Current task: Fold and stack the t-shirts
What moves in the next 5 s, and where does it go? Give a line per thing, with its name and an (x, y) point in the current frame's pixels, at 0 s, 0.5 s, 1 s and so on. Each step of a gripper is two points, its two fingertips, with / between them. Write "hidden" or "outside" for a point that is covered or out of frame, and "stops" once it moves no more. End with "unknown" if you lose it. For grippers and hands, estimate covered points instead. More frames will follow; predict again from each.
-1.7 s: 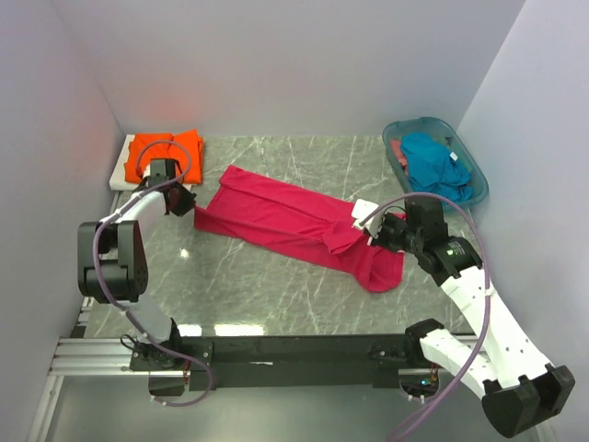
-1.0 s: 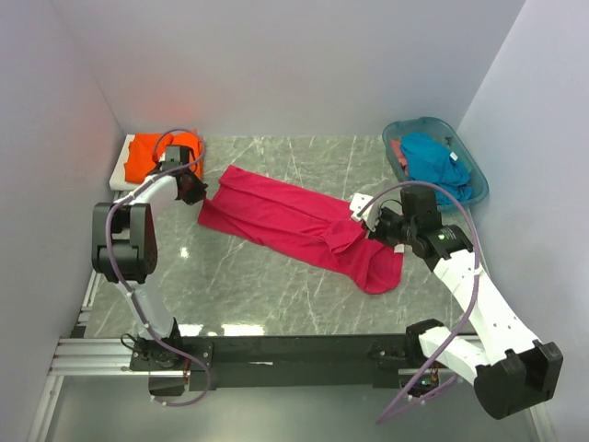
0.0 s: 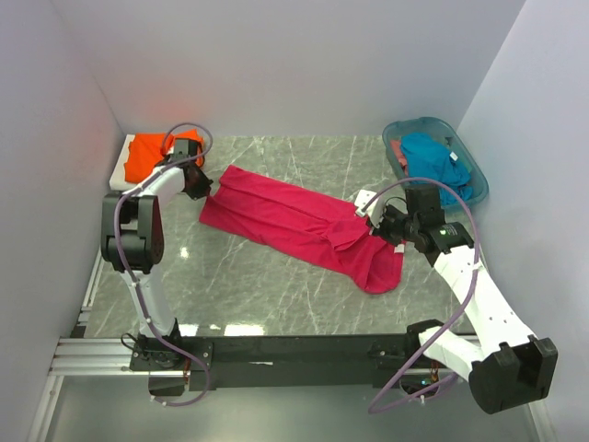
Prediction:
robot's left gripper: (207, 194)/(207, 194) (201, 200)/(215, 190) (173, 174)/(198, 157) (158, 208)/(188, 194) (157, 217)/(187, 204) stops
robot's right gripper: (373, 227)/(373, 227) (371, 228)/(371, 228) (368, 220)/(368, 220) (366, 200)/(366, 200) (355, 197)/(355, 197) (349, 197)/(349, 197) (341, 193)/(341, 193) (341, 191)/(341, 191) (339, 192)/(339, 192) stops

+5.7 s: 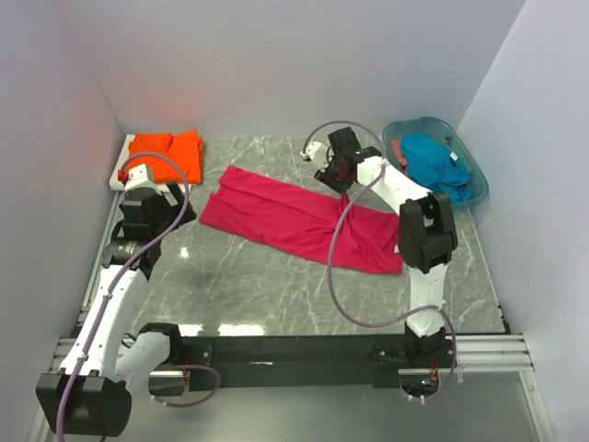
robot's right gripper: (336, 190)/(342, 181) (335, 227)/(335, 218) (335, 232)/(335, 223) (336, 229)/(336, 226) (329, 218)/(329, 218) (318, 214)/(318, 214) (312, 212)/(312, 209) (298, 200)/(300, 194) (313, 209)/(314, 203) (317, 216)/(318, 211) (318, 214)/(318, 214)

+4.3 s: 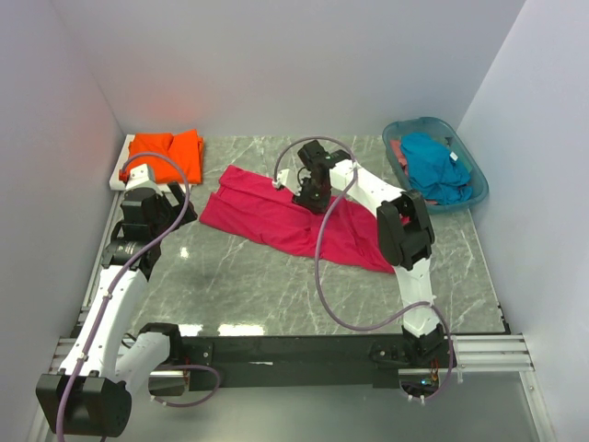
robot's left gripper: (161, 216)/(191, 205) (161, 216)/(191, 205) (161, 217)/(191, 205) (161, 217)/(191, 205) (161, 216)/(191, 205) (161, 217)/(191, 205) (161, 217)/(191, 205) (161, 217)/(191, 205) (164, 217)/(194, 205) (202, 249)/(217, 231) (204, 232)/(214, 215)
robot's right gripper: (315, 214)/(317, 208) (319, 215)/(319, 215) (312, 212)/(312, 212) (312, 214)/(314, 205) (318, 209)/(320, 200) (320, 213)/(320, 212) (316, 209)/(316, 209) (311, 203)/(311, 203) (302, 204)/(309, 193) (383, 238)/(393, 230) (395, 263)/(403, 256)

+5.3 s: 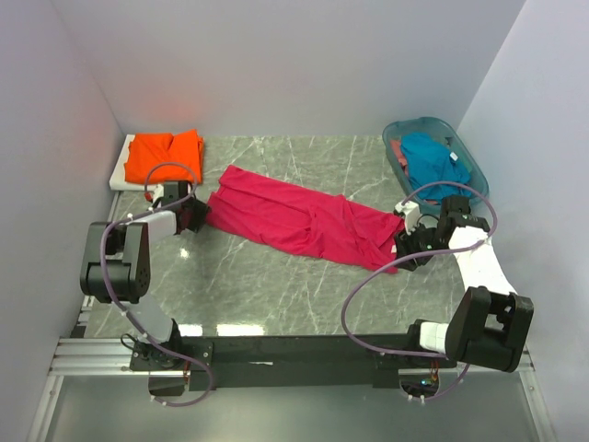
crimson t-shirt: (304, 221) (304, 221) (304, 221) (303, 221) (301, 225) (302, 233) (304, 239) (306, 245) stops
robot's left gripper: (204, 222)/(210, 211) (205, 219)/(205, 218) (205, 219)/(205, 219) (205, 219)/(205, 219) (194, 227)/(194, 227) (191, 236)/(191, 236) (192, 265)/(202, 245) (197, 230)/(211, 214) (197, 208)/(210, 196) (212, 207)/(220, 199) (217, 212)/(224, 205)
robot's right gripper: (394, 265)/(402, 257) (389, 265)/(397, 257) (383, 263)/(391, 256) (389, 264)/(389, 264) (406, 265)/(406, 265) (413, 274)/(413, 274) (417, 277)/(425, 270) (402, 248)/(411, 244) (403, 224)/(413, 223) (401, 222)/(410, 221) (399, 223)/(405, 223)

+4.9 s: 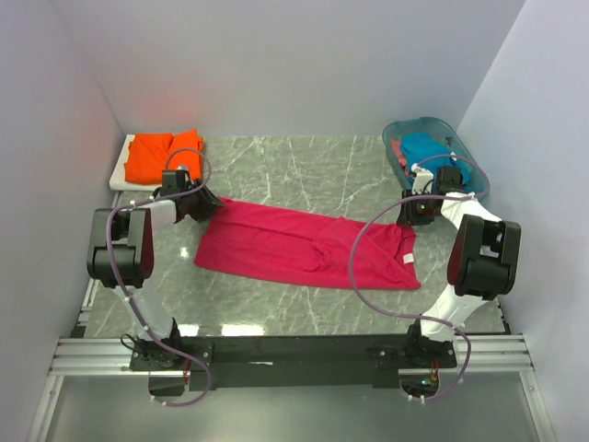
robot's left gripper: (216, 212)/(224, 205) (220, 209)/(227, 203) (220, 211)/(226, 205) (220, 211)/(226, 205) (219, 211)/(225, 206) (216, 206)/(228, 196) (195, 169)/(217, 162) (141, 202)/(173, 189) (99, 217)/(132, 195) (102, 217)/(136, 195) (104, 216)/(137, 195)
robot's right gripper: (398, 223)/(404, 223) (403, 215)/(410, 214) (399, 227)/(405, 227) (400, 230)/(400, 230) (409, 239)/(409, 239) (408, 236)/(418, 236) (383, 246)/(392, 238) (278, 278)/(277, 260) (234, 280)/(234, 262) (236, 272)/(236, 263) (236, 271)/(236, 271)

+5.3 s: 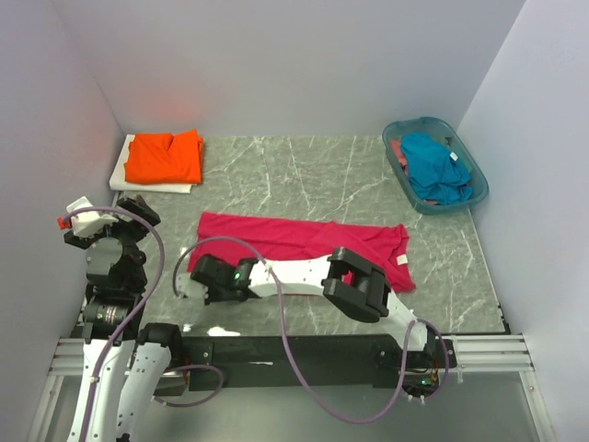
crimson t-shirt: (301, 254) (283, 272) (283, 272) (283, 272) (283, 272) (281, 268) (270, 253) (259, 238) (251, 227) stops
robot's left gripper: (105, 216)/(138, 195) (116, 210)/(150, 193) (227, 171)/(250, 173) (318, 228)/(331, 241) (333, 221)/(341, 234) (334, 230)/(338, 239) (337, 235)/(337, 235) (305, 189)/(305, 189) (253, 165)/(262, 162) (190, 127)/(221, 117) (138, 215)/(172, 202)
robot's right gripper: (226, 288)/(226, 288) (230, 301)/(228, 282) (336, 233)/(344, 215) (384, 218)/(397, 207) (386, 221)/(398, 210) (386, 222)/(398, 211) (387, 223)/(398, 212) (388, 223)/(399, 212) (383, 225)/(395, 214) (327, 223)/(338, 218) (278, 314)/(270, 292)

